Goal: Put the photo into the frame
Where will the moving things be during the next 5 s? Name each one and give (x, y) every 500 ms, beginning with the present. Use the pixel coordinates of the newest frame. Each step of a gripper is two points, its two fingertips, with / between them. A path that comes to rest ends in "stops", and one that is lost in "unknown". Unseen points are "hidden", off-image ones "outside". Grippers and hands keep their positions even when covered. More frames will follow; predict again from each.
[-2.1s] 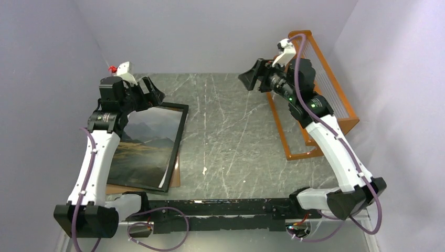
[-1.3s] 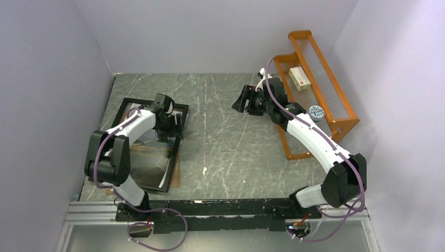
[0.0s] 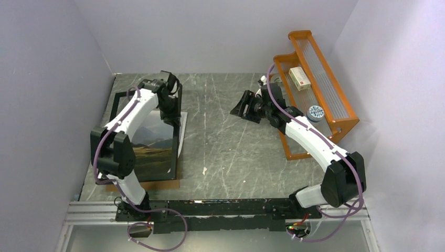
wooden picture frame: (143, 133) (128, 125) (150, 112) (194, 91) (214, 86) (218, 90) (229, 102) (234, 111) (230, 117) (227, 121) (226, 123)
robot's left gripper: (177, 125)/(179, 125) (159, 121)/(162, 120) (179, 100)/(182, 100) (205, 76)/(206, 75) (216, 69)/(216, 67) (217, 71)/(217, 67) (203, 83)/(211, 73) (174, 96)/(189, 87) (162, 110)/(178, 101) (156, 121)/(173, 112) (149, 128)/(160, 122)
robot's right gripper: (231, 112)/(242, 116) (228, 112)/(238, 117) (226, 106)/(239, 112) (220, 99)/(225, 98) (213, 94)/(215, 97) (212, 96)/(212, 97) (216, 100)/(218, 102) (207, 114)/(210, 116) (194, 127)/(198, 128) (187, 131)/(195, 134) (184, 132)/(191, 134)

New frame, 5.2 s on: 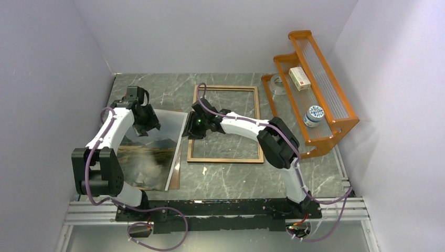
landscape photo: (144, 147) (144, 147) (144, 147) (144, 147) (144, 147) (144, 146) (143, 146) (143, 145) (155, 141) (164, 138) (173, 138)
clear glazing sheet: (145, 148) (145, 148) (145, 148) (145, 148) (145, 147) (145, 147) (145, 146) (145, 146) (157, 141) (166, 138) (176, 138)
robot's left gripper: (148, 134)/(158, 129) (144, 143)/(152, 139) (138, 141)/(145, 136) (140, 141)/(145, 138) (140, 141)/(145, 138) (141, 142)/(145, 139) (142, 142)/(146, 139) (142, 142)/(146, 138) (130, 141)/(142, 132) (129, 133)/(143, 123) (132, 130)/(145, 121)
robot's right gripper: (183, 136)/(188, 138) (177, 140)/(183, 142) (177, 139)/(185, 141) (176, 139)/(183, 142) (178, 138)/(180, 140) (172, 136)/(175, 138) (174, 139)/(175, 139) (174, 139)/(174, 139) (182, 130)/(182, 130) (188, 123)/(188, 123) (199, 126)/(199, 126)

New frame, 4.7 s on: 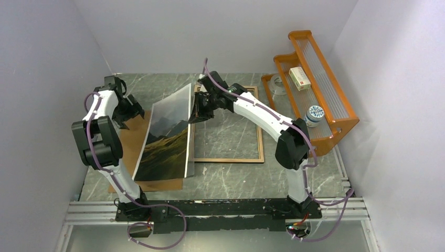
landscape photo: (168, 136) (173, 139) (169, 143) (168, 143) (166, 142) (153, 142) (144, 142) stops
clear glazing sheet: (169, 136) (177, 139) (177, 143) (176, 143) (175, 141) (182, 136) (193, 130) (216, 124) (225, 122) stops
robot's left gripper: (129, 128)/(143, 118) (135, 137)/(148, 127) (137, 141)/(149, 131) (137, 141)/(149, 131) (133, 134)/(146, 125) (133, 129)/(145, 119) (140, 131)/(151, 122) (148, 132)/(157, 123) (172, 125)/(181, 118) (187, 125)/(196, 120) (188, 126)/(196, 121)
robot's right gripper: (190, 122)/(190, 122) (204, 130)/(208, 132) (206, 132)/(213, 135) (205, 138)/(212, 141) (198, 134)/(198, 134) (195, 125)/(195, 125) (219, 116)/(219, 117) (237, 112)/(237, 112) (248, 112)/(248, 112) stops

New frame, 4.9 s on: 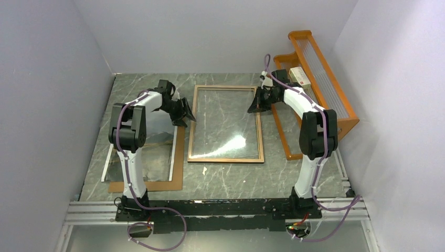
clear glazing sheet: (225, 122) (226, 123) (225, 123) (222, 123) (220, 122) (218, 122) (214, 121) (215, 123) stops
robot's left gripper: (187, 126)/(196, 121) (189, 125)/(196, 122) (191, 124)/(194, 123) (190, 124)/(193, 123) (186, 128)/(189, 127) (177, 127)/(188, 121) (165, 121)/(178, 112) (172, 128)/(183, 119) (177, 130)/(187, 123) stops
robot's right gripper: (249, 112)/(249, 112) (252, 114)/(252, 114) (247, 116)/(253, 118) (245, 115)/(245, 115) (242, 110)/(242, 110) (239, 106)/(239, 106) (228, 103)/(228, 103) (235, 112)/(235, 112) (240, 117)/(240, 117) (241, 119)/(241, 119) (242, 123)/(242, 123)

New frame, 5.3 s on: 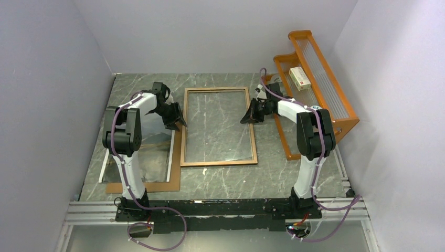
robot's left gripper: (179, 130)/(186, 126) (179, 130)/(186, 126) (179, 130)/(186, 126) (179, 130)/(187, 125) (176, 130)/(189, 124) (178, 129)/(189, 123) (184, 130)/(194, 124) (177, 130)/(191, 124) (134, 124)/(148, 115) (121, 131)/(135, 121) (125, 136)/(136, 127)
robot's right gripper: (242, 122)/(242, 122) (240, 119)/(240, 119) (239, 117)/(241, 118) (236, 117)/(244, 120) (238, 117)/(251, 122) (246, 119)/(260, 123) (246, 121)/(259, 126) (232, 122)/(244, 126) (187, 125)/(197, 128) (168, 143)/(179, 146) (163, 163)/(177, 167)

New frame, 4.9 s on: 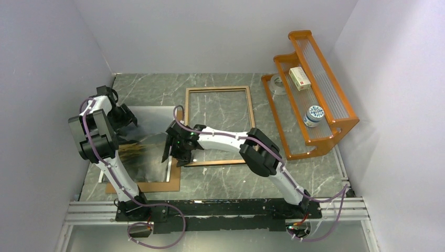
landscape photo: (141, 143) (141, 143) (140, 143) (139, 142) (143, 138) (161, 126) (167, 124) (167, 130) (164, 134) (160, 107) (179, 75)
robot's left gripper: (125, 135)/(137, 126) (129, 137)/(136, 132) (131, 141)/(137, 136) (132, 141)/(137, 136) (129, 134)/(138, 123) (148, 97)/(161, 86) (149, 93)/(163, 82) (152, 99)/(164, 88) (155, 98)/(155, 98) (159, 86)/(159, 86) (170, 71)/(170, 71)
robot's right gripper: (163, 162)/(177, 165) (160, 165)/(172, 169) (153, 159)/(163, 163) (159, 150)/(165, 152) (165, 145)/(165, 145) (177, 127)/(177, 127) (184, 123)/(184, 123) (180, 128)/(180, 128) (178, 128)/(178, 128) (177, 121)/(191, 110) (223, 72)/(239, 70)

